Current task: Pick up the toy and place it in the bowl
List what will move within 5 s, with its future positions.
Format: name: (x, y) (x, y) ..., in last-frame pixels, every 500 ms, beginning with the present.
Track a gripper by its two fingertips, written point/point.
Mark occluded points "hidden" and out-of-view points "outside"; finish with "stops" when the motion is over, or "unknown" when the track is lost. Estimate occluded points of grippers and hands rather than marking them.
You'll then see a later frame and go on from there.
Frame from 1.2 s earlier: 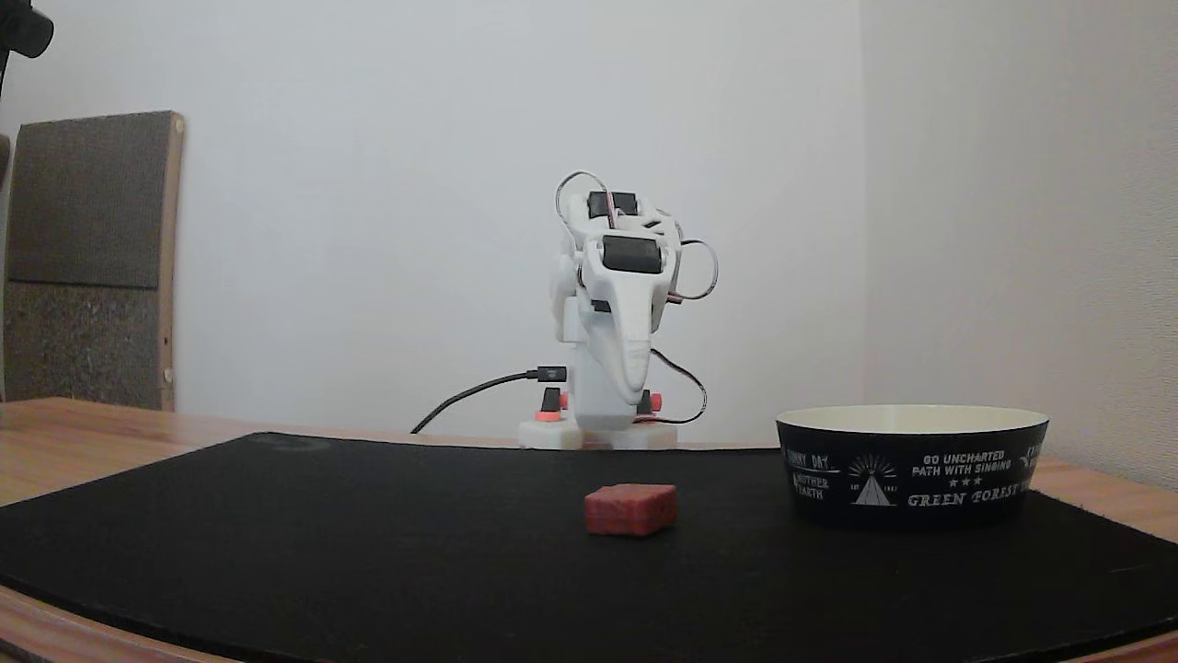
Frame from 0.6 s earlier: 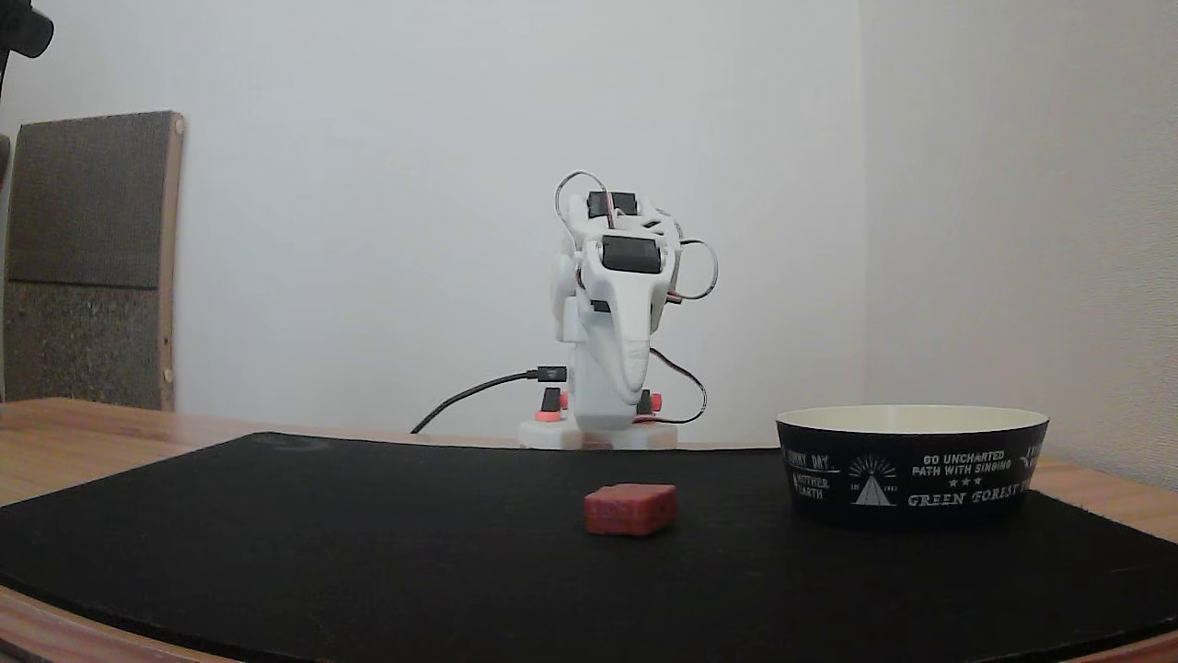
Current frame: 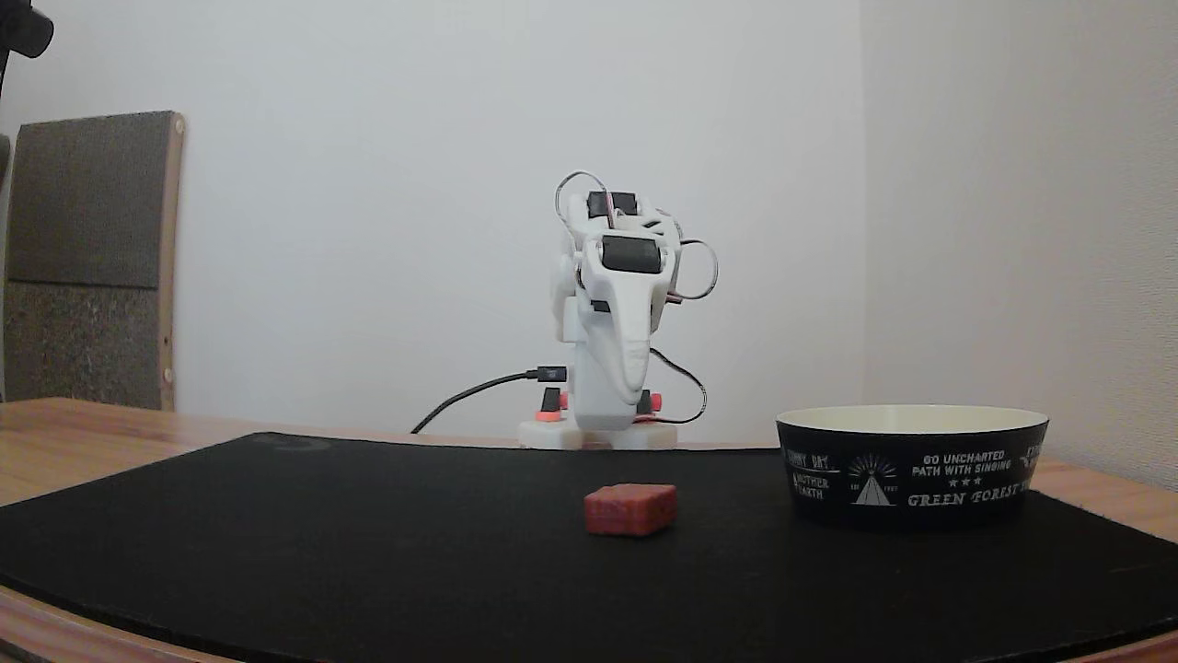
red toy block: (631, 510) (631, 510) (631, 510) (631, 510) (631, 510) (631, 510) (628, 510) (617, 510) (759, 341) hidden hidden
white robot gripper: (633, 402)/(635, 387) (633, 402)/(650, 331) (603, 400)/(642, 326) (554, 403)/(631, 357) (551, 453)/(656, 436) (578, 520)/(705, 519) (587, 526)/(705, 526) (587, 525)/(655, 534) (733, 364)/(798, 356) (744, 320)/(790, 308) (713, 316)/(734, 303)

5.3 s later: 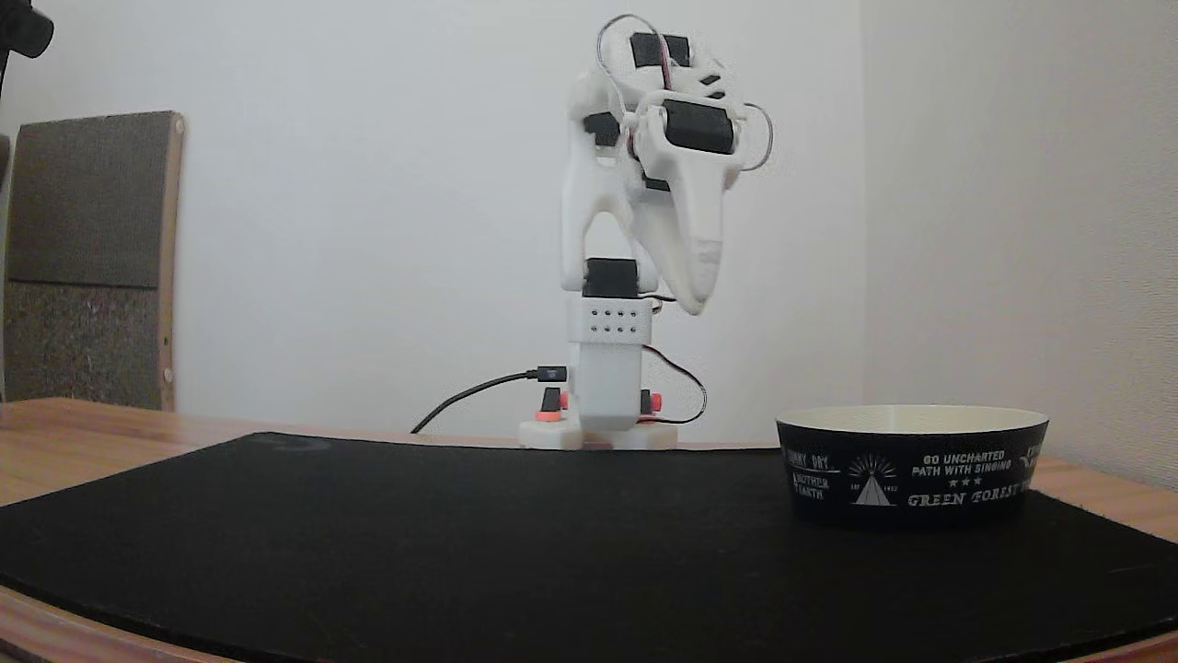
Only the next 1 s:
white robot gripper: (694, 313)/(701, 300) (653, 352)/(657, 337) (620, 383)/(622, 367)

